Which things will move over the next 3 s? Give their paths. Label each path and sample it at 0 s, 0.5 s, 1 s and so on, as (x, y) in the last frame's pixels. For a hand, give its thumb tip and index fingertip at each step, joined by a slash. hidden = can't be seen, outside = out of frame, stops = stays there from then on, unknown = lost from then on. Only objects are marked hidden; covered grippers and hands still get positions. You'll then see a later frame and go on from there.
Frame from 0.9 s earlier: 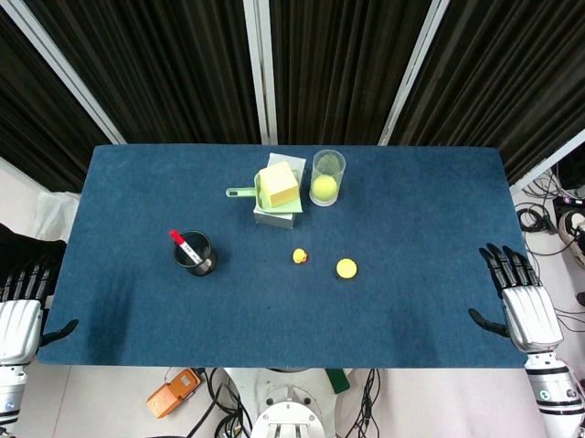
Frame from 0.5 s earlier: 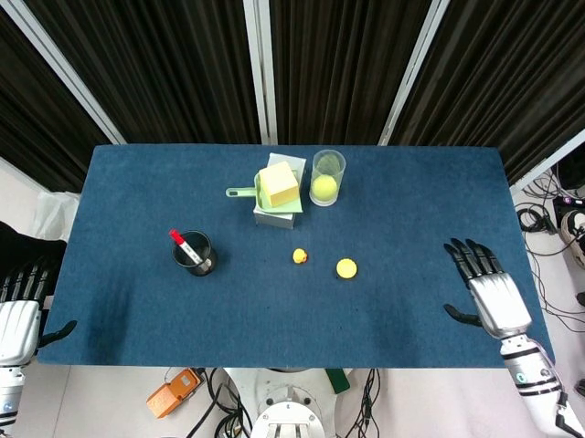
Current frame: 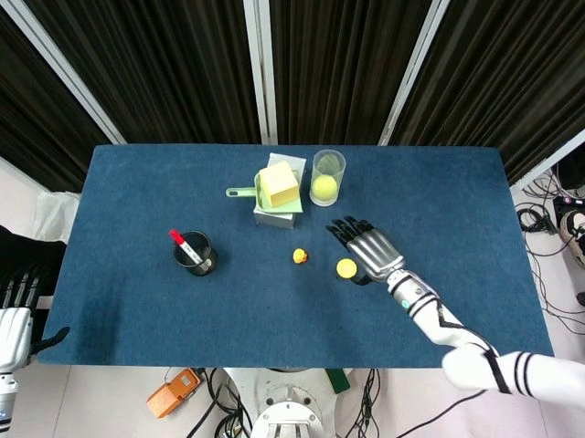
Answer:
small yellow toy duck: (300, 256) (300, 256) (300, 256) (300, 259) (301, 260) (342, 264) (349, 266)
right robot hand: (345, 275)/(327, 227) (303, 271)/(283, 237) (304, 266)/(290, 241) (302, 266)/(292, 247) (302, 267)/(295, 250) (344, 272)/(337, 254) (352, 273)/(343, 255)

